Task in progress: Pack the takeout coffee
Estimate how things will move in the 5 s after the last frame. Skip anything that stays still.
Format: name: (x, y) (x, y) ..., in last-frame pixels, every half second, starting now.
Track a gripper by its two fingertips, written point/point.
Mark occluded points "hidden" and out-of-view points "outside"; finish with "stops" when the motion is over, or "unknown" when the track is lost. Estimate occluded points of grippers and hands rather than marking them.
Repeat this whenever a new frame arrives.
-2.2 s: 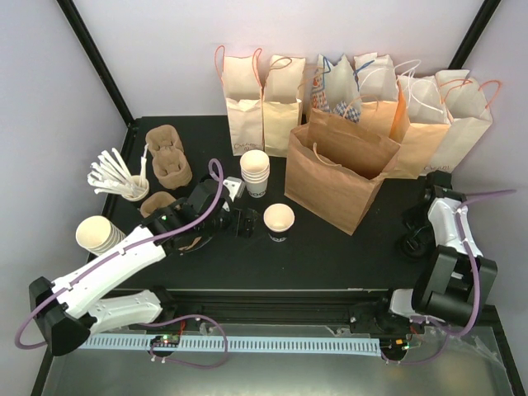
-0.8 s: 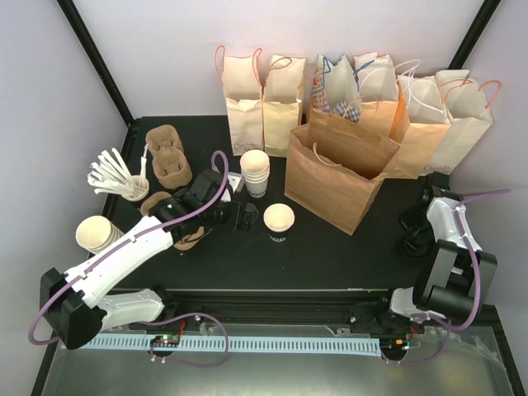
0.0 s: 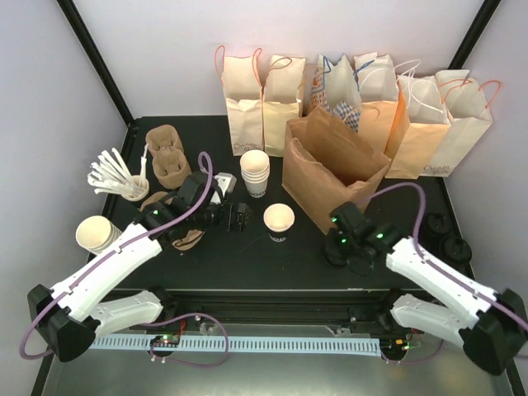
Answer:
large brown paper bag: (333, 169) (316, 163) (318, 163) (322, 159) stops
left gripper: (251, 209)/(248, 226) (242, 213)/(240, 229) (242, 214)/(239, 230) (247, 212)/(245, 229) (249, 212)/(247, 229) (252, 211)/(249, 229) (250, 212)/(247, 229) (250, 211)/(247, 229) (249, 210)/(246, 227) (247, 208)/(245, 224) (253, 202)/(251, 218)
right gripper: (332, 238)/(329, 260) (302, 240)/(300, 257) (329, 220)/(325, 235) (350, 210)/(345, 226) (338, 236)/(333, 254) (314, 246)/(312, 263) (318, 252)/(316, 270) (319, 248)/(317, 265) (317, 242)/(315, 259) (310, 233)/(308, 250) (292, 223)/(295, 241)

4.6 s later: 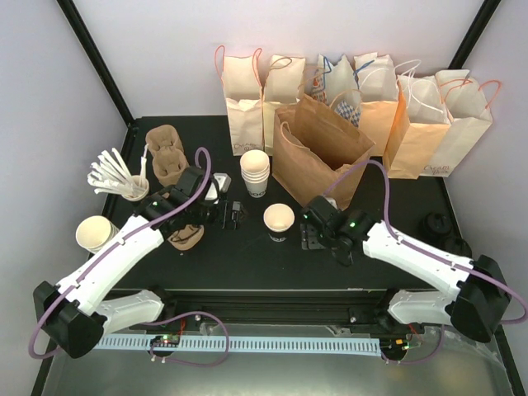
left gripper: (247, 207)/(245, 224) (254, 201)/(252, 217) (261, 196)/(259, 211) (265, 197)/(261, 213) (269, 200)/(263, 216) (271, 200)/(264, 217) (270, 200)/(263, 217) (269, 200)/(263, 217) (269, 203)/(262, 220) (268, 207)/(262, 224) (268, 210)/(262, 227)
right gripper: (309, 231)/(307, 248) (288, 220)/(292, 239) (270, 211)/(278, 230) (269, 211)/(278, 230) (267, 210)/(275, 229) (266, 209)/(275, 228) (265, 209)/(274, 228) (264, 208)/(273, 227) (266, 211)/(275, 230) (268, 216)/(277, 235) (269, 219)/(279, 238)

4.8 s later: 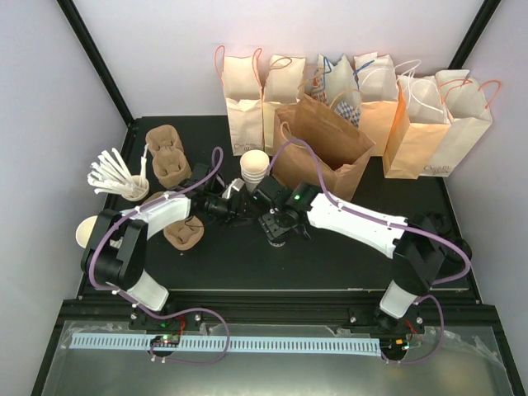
left gripper: (268, 210)/(262, 226) (269, 211)/(262, 228) (269, 211)/(262, 228) (269, 208)/(262, 226) (267, 203)/(262, 220) (278, 212)/(269, 230) (294, 221)/(275, 234) stops
right gripper: (269, 219)/(279, 238) (270, 219)/(279, 238) (269, 220)/(279, 239) (267, 220)/(277, 239) (266, 216)/(274, 237) (293, 221)/(291, 243) (306, 220)/(303, 234) (303, 218)/(301, 231) (299, 218)/(299, 231) stops

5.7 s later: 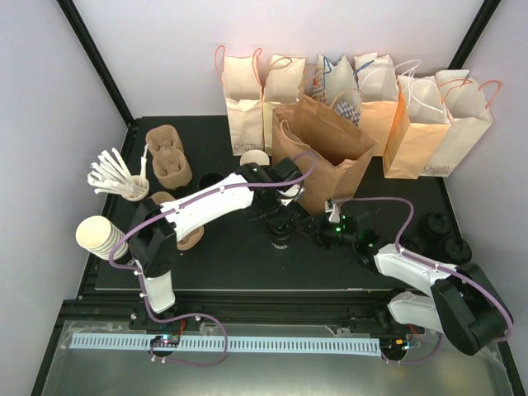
black paper coffee cup: (280, 230) (280, 230) (280, 230) (283, 231) (286, 236) stops
black plastic lid: (281, 224) (281, 224) (281, 224) (284, 225) (287, 230) stops
left gripper: (295, 224)/(274, 233) (295, 224)/(274, 233) (295, 224)/(274, 233) (298, 225)/(276, 236) (300, 230)/(279, 242) stops
right gripper: (295, 219)/(294, 232) (295, 219)/(293, 233) (295, 221)/(293, 233) (304, 234)/(302, 246) (313, 231)/(309, 242) (310, 220)/(306, 231) (306, 219)/(301, 232) (304, 219)/(299, 233) (303, 221)/(298, 234) (302, 223)/(297, 236) (308, 224)/(304, 237)

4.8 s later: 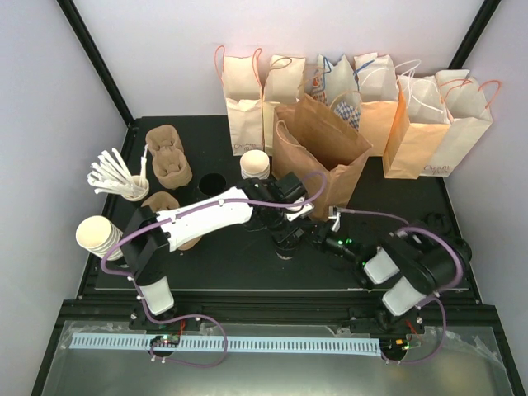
left gripper: (299, 233)/(278, 244) (301, 233)/(280, 243) (301, 231)/(278, 239) (300, 229)/(277, 238) (300, 229)/(277, 238) (300, 229)/(277, 238) (300, 230)/(277, 238) (301, 230)/(278, 238) (298, 221)/(277, 231) (288, 200)/(272, 217) (277, 179)/(267, 203)
right gripper: (303, 224)/(298, 237) (316, 224)/(313, 238) (313, 240)/(310, 251) (303, 245)/(301, 258) (294, 240)/(296, 252) (293, 238)/(294, 252) (292, 238)/(292, 252) (291, 238)/(291, 252) (293, 234)/(293, 248) (294, 224)/(294, 241) (294, 215)/(296, 234)

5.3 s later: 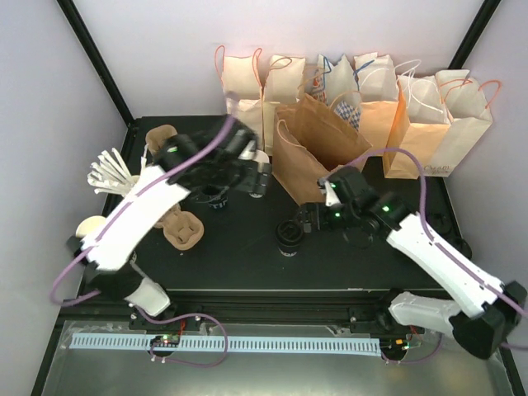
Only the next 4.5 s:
black paper coffee cup: (289, 238) (289, 238) (289, 238) (289, 238) (289, 238) (289, 238) (288, 237) (274, 212) (282, 152) (336, 117)
black plastic lid: (290, 232) (290, 232) (290, 232) (290, 232) (290, 232) (289, 232) (288, 231) (278, 206) (293, 152) (347, 123)
left gripper: (271, 168)/(265, 196) (227, 169)/(227, 196) (224, 177)/(225, 201) (224, 177)/(225, 202) (224, 180)/(225, 204) (225, 181)/(226, 205) (225, 181)/(226, 205) (220, 181)/(222, 203) (229, 174)/(231, 188) (271, 155)/(271, 159)
right gripper: (295, 210)/(296, 230) (276, 212)/(288, 232) (269, 216)/(299, 232) (268, 219)/(299, 233) (271, 218)/(300, 233) (273, 224)/(301, 235) (274, 228)/(302, 235) (268, 201)/(287, 217) (285, 150)/(294, 173) (335, 128)/(344, 145)

